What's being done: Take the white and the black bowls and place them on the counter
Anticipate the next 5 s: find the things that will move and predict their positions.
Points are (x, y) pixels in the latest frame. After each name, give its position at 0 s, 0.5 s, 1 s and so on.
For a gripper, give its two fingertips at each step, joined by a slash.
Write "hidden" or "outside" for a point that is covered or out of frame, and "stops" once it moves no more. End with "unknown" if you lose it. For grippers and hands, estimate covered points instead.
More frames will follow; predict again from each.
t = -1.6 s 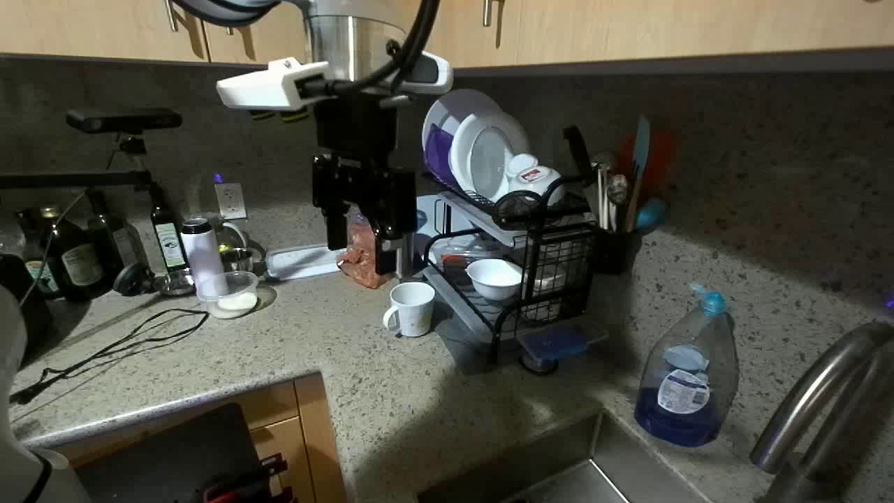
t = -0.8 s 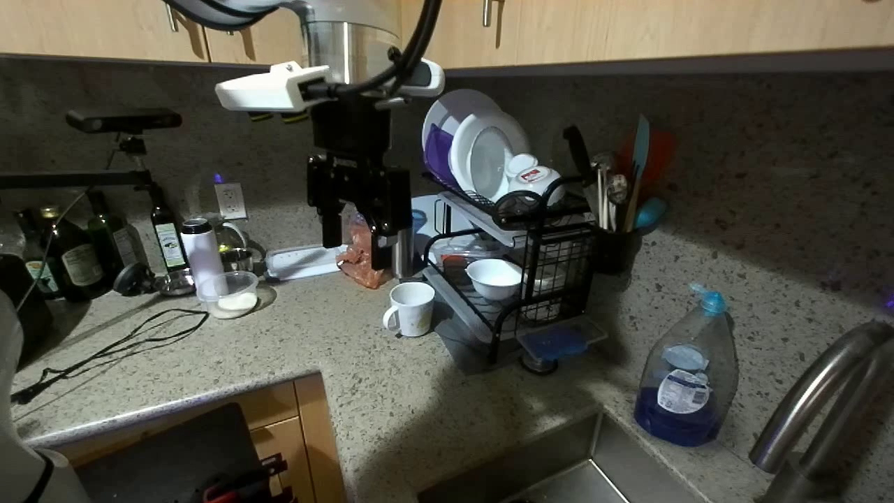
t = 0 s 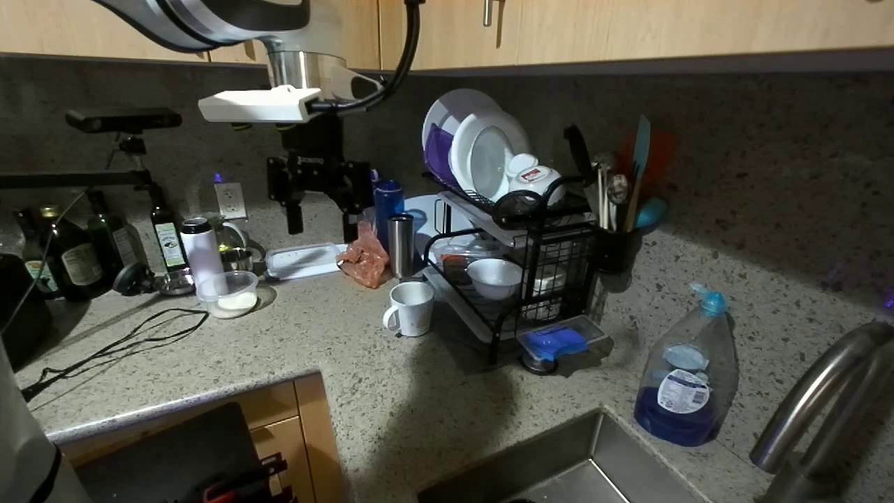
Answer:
gripper: (353, 240)/(302, 233) (361, 222)/(307, 227) (368, 218)/(316, 227) (366, 218)/(315, 227) (370, 222)/(323, 240) (391, 212)/(351, 236) (408, 217)/(371, 237) (418, 224)/(381, 242) (419, 229)/(382, 246) (435, 242)/(400, 255) (453, 245)/(419, 256)

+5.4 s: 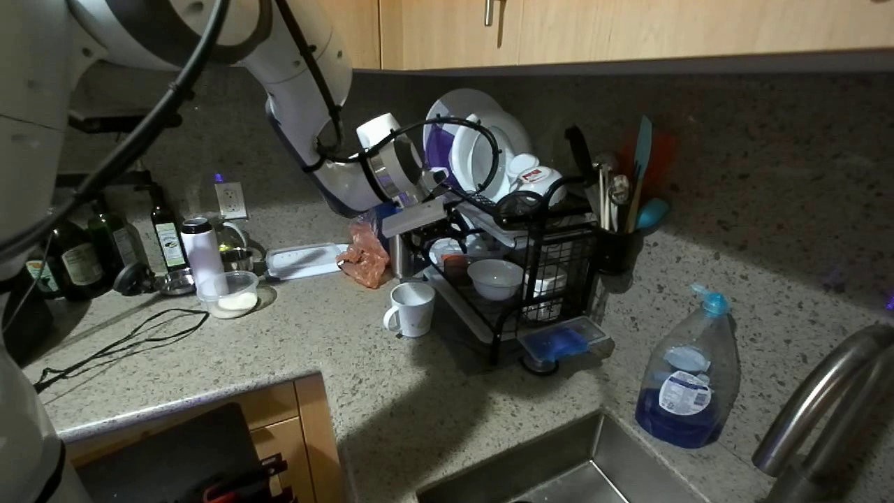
white bowl: (494, 279) (494, 279) (494, 279) (494, 279) (494, 279) (494, 279) (494, 279) (496, 279) (495, 282) (487, 277) (476, 271)
gripper: (464, 251)/(432, 262) (472, 259)/(441, 269) (472, 257)/(442, 267) (475, 252)/(448, 259) (473, 262)/(447, 265) (476, 277)/(451, 278) (481, 274)/(456, 276) (484, 279)/(466, 281) (479, 285)/(474, 285) (474, 283)/(472, 283) (460, 274)/(458, 274)

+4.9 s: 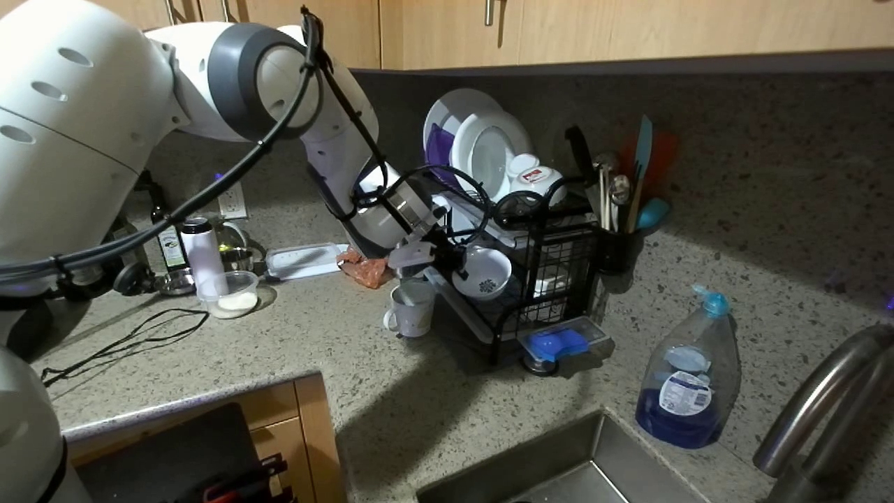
white bowl: (481, 272) (464, 266) (447, 259) (422, 256) (394, 255) (381, 258) (373, 264) (365, 269) (358, 271) (355, 283) (357, 283)
gripper: (465, 277)/(463, 277) (450, 266)/(448, 267) (430, 262)/(427, 263) (399, 262)/(396, 262) (373, 260)/(370, 261) (364, 263)/(361, 265) (362, 268)/(359, 270) (345, 274)/(342, 275) (338, 280)/(336, 282) (337, 292)/(335, 294) (340, 293)/(338, 295)

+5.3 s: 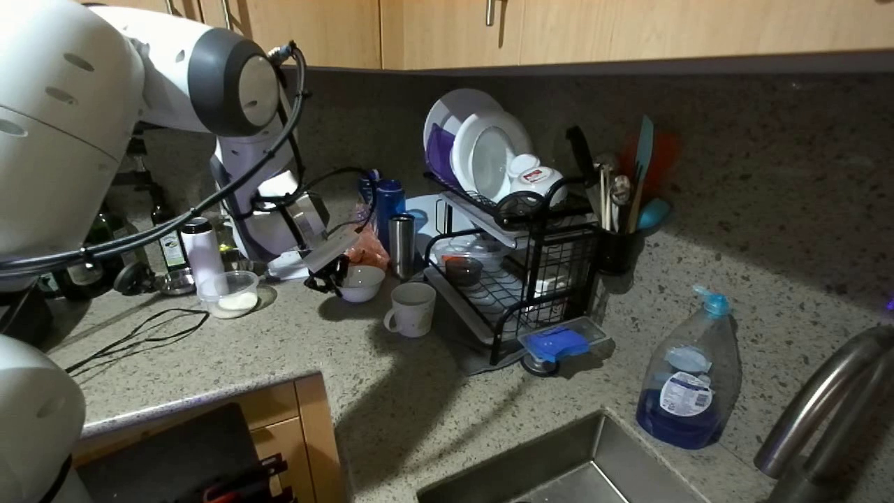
gripper: (342, 293)/(340, 295) (344, 292)/(342, 294) (346, 290)/(343, 292) (349, 276)/(334, 289) (349, 256)/(325, 277) (359, 248)/(333, 266) (369, 240)/(340, 255) (391, 236)/(362, 251) (411, 236)/(381, 249) (409, 237)/(380, 250) (418, 241)/(389, 253)

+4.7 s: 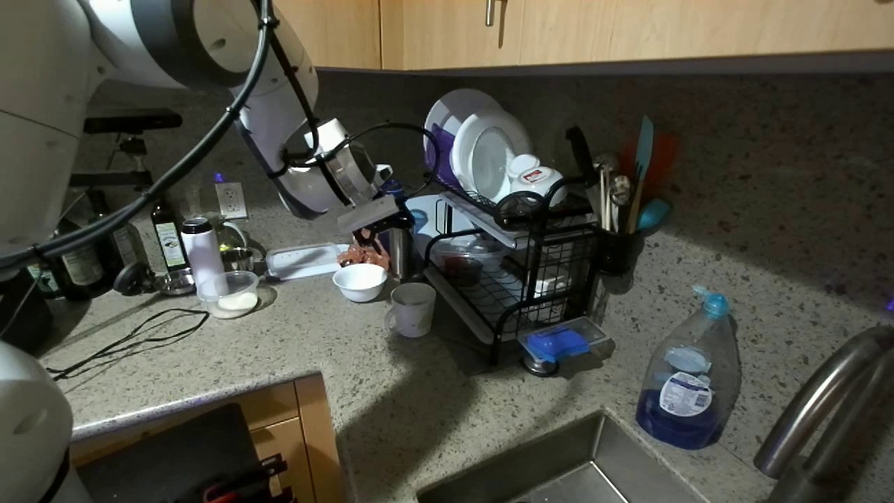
gripper: (411, 239)/(381, 252) (423, 245)/(394, 256) (427, 252)/(410, 257) (436, 253)/(420, 257) (443, 255)/(425, 259) (447, 255)/(426, 259) (450, 260)/(433, 263) (454, 265)/(442, 266) stops

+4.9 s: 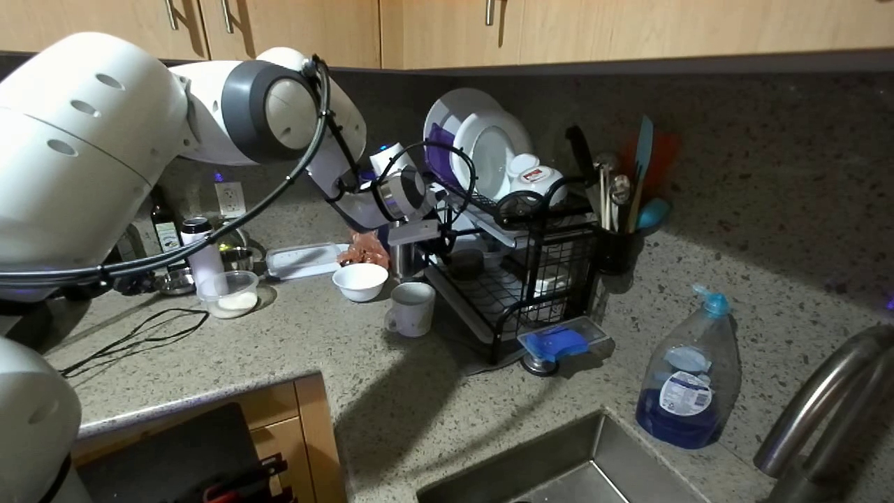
small black bowl: (465, 261) (458, 252) (457, 239) (437, 243) (411, 250) (381, 256) (369, 254) (368, 254) (364, 254) (346, 256) (324, 262)
gripper: (450, 261)/(448, 262) (442, 252)/(441, 253) (439, 236)/(438, 237) (419, 243)/(417, 244) (394, 250)/(392, 250) (363, 255)/(361, 256) (349, 254)/(348, 254) (354, 251)/(352, 252) (349, 253)/(348, 254) (329, 255)/(327, 256) (307, 264)/(305, 264)

